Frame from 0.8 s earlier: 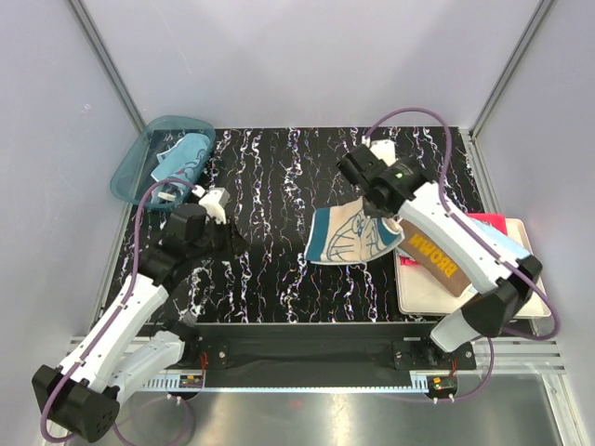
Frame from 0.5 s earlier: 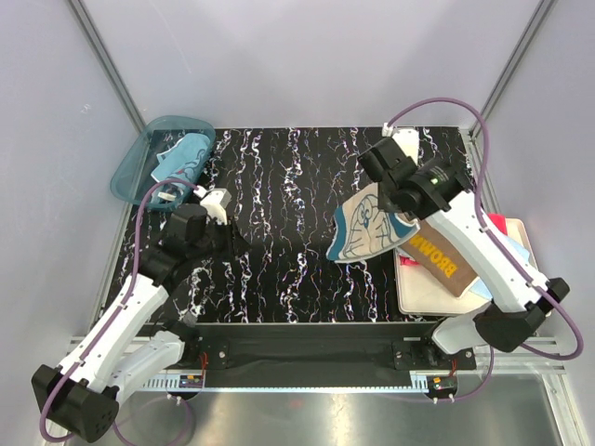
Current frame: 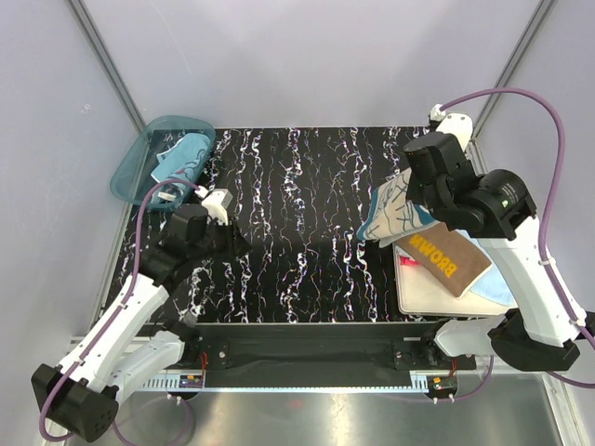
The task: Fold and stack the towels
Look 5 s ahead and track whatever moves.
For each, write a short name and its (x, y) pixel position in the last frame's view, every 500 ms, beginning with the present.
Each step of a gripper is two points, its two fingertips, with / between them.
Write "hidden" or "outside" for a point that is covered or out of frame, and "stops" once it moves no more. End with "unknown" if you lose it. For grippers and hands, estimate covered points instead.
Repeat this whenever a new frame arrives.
beige and teal cartoon towel: (398, 210) (403, 210) (418, 225) (429, 238) (433, 247) (437, 256) stops
robot's left gripper: (246, 246)/(250, 247) (247, 247)/(251, 247) (248, 248)/(253, 249) (253, 252)/(258, 253) (256, 255)/(261, 256) (261, 259)/(265, 260) (261, 259)/(266, 260) (256, 256)/(262, 257) (254, 240)/(261, 240) (206, 188)/(220, 180) (185, 180)/(197, 169)
robot's right gripper: (419, 182)/(419, 182) (427, 177)/(427, 177) (460, 195)/(460, 195) (472, 237)/(472, 237) (493, 240)/(493, 240) (481, 242)/(507, 256) (456, 230)/(478, 246) (409, 199)/(432, 209) (362, 163)/(384, 168) (336, 146)/(358, 149) (329, 157)/(352, 159)

